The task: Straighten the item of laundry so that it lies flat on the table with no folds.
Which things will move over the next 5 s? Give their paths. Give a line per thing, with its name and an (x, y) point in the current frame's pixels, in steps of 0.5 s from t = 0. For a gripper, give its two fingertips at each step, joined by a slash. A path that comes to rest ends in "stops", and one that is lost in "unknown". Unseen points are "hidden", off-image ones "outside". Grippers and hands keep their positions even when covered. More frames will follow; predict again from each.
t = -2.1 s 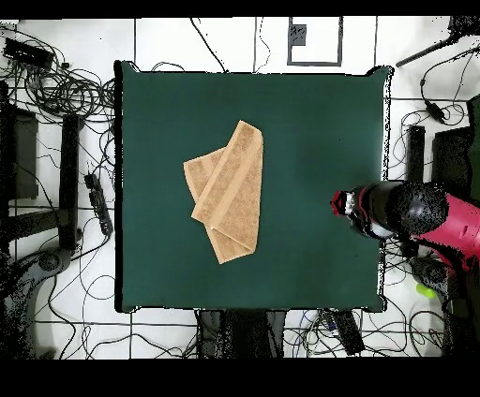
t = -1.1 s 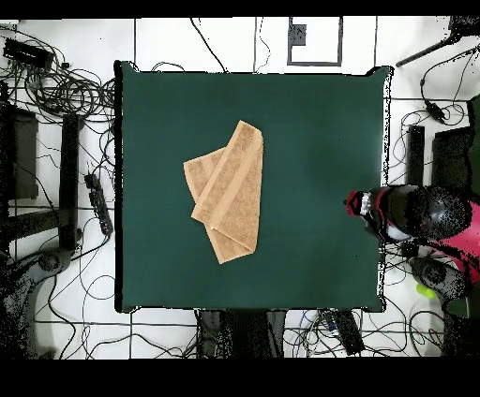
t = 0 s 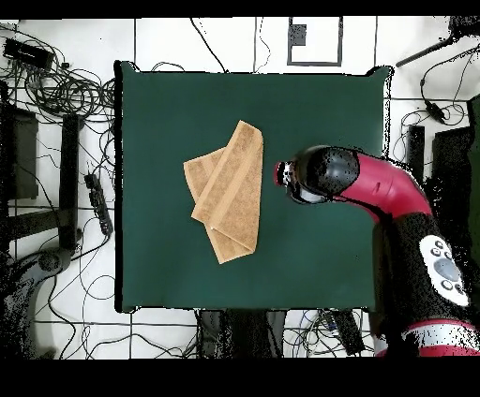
gripper: (287, 177)/(302, 179) (276, 171)/(291, 175) (261, 165)/(276, 170) (247, 162)/(261, 167) (243, 161)/(257, 166) (239, 152)/(252, 157) (234, 146)/(247, 150) (230, 143)/(243, 148) (221, 136)/(234, 142) (223, 130)/(236, 136) (228, 129)/(241, 136)

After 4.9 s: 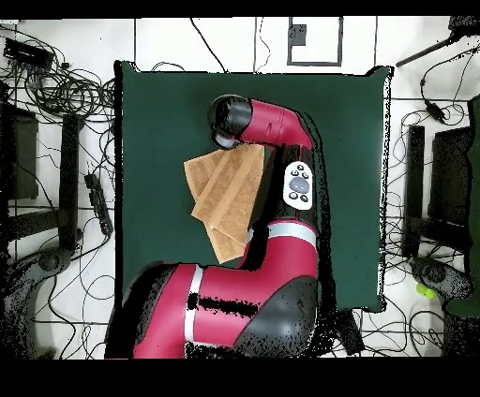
tan towel: (229, 190) (230, 188) (230, 187) (230, 187) (231, 187) (231, 187) (233, 185) (243, 182) (253, 182) stops
gripper: (228, 129)/(240, 136) (234, 128)/(246, 135) (235, 127)/(247, 133) (235, 126)/(248, 132) (241, 128)/(248, 131) (248, 130)/(248, 130) (257, 129)/(257, 129) (300, 140)/(300, 140) (330, 164)/(330, 164) (327, 164)/(327, 164) (323, 164)/(323, 164)

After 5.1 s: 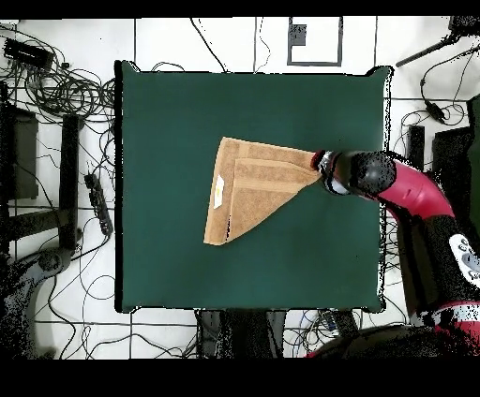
gripper: (323, 165)/(323, 165) (328, 174)/(328, 174) (328, 175)/(328, 175) (321, 167)/(332, 174) (320, 167)/(331, 174) (300, 165)/(312, 171) (259, 160)/(272, 164) (251, 158)/(265, 161) (253, 161)/(267, 165) (239, 160)/(252, 163) (238, 157)/(251, 160)

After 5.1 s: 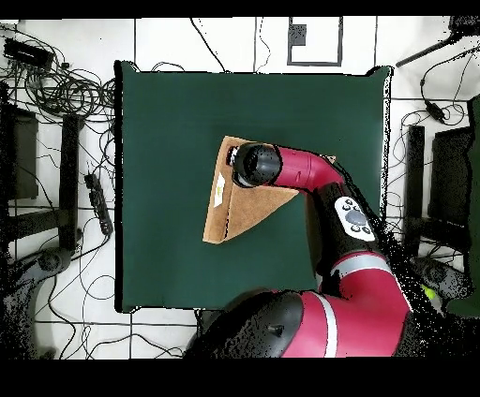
gripper: (238, 156)/(251, 160) (238, 156)/(251, 160) (239, 155)/(252, 160) (239, 155)/(252, 160) (239, 155)/(252, 160) (239, 155)/(252, 160) (252, 158)/(252, 158) (254, 159)/(254, 159) (302, 178)/(302, 178) (314, 182)/(314, 182) (274, 173)/(274, 173)

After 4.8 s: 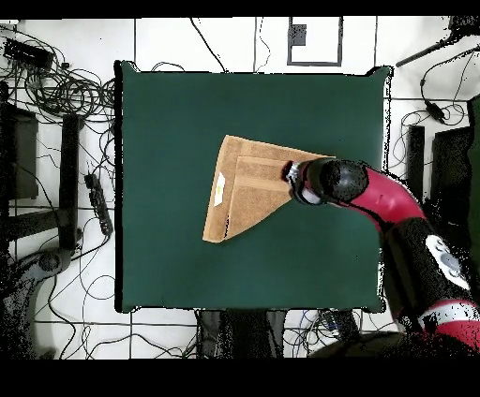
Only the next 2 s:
gripper: (296, 178)/(296, 178) (259, 170)/(259, 170) (252, 166)/(252, 166) stops

